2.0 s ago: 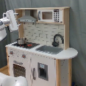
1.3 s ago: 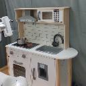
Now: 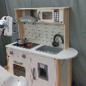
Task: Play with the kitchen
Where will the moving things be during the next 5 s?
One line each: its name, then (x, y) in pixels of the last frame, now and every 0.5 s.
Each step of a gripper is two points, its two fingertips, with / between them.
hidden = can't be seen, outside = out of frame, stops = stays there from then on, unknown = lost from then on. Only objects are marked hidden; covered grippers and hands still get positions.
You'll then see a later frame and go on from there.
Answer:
gripper: (15, 24)/(15, 31) (15, 26)/(14, 33) (16, 28)/(14, 35) (18, 31)/(16, 37) (19, 34)/(16, 40) (20, 36)/(18, 41) (22, 37)/(19, 42) (22, 39)/(20, 43) (22, 39)/(20, 44) (21, 39)/(19, 43) (21, 39)/(19, 43)

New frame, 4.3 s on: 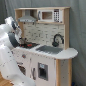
small steel pot: (22, 41) (22, 41) (22, 41) (22, 41) (22, 41) (22, 41) (22, 41) (25, 40) (28, 41) (29, 42) (31, 42)
gripper: (21, 39)/(19, 43) (21, 39)/(19, 43) (21, 40)/(19, 44) (21, 41)/(20, 44) (21, 43)/(20, 46) (21, 44)/(21, 44) (20, 44)/(20, 44) (23, 42)/(23, 42) (26, 43)/(26, 43) (27, 43)/(27, 43) (29, 44)/(29, 44)

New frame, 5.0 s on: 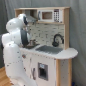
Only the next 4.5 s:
small steel pot: (31, 42) (33, 43) (35, 45) (37, 46) (39, 45) (44, 46) (49, 48) (49, 48) (49, 49) (48, 49)
gripper: (29, 44)/(29, 44) (31, 45)/(31, 45) (33, 46)/(33, 46) (35, 48)/(35, 48) (37, 48)/(37, 48) (42, 48)/(42, 48) (45, 51)/(45, 51) (45, 52)/(45, 52) (47, 49)/(43, 53) (46, 45)/(43, 49)

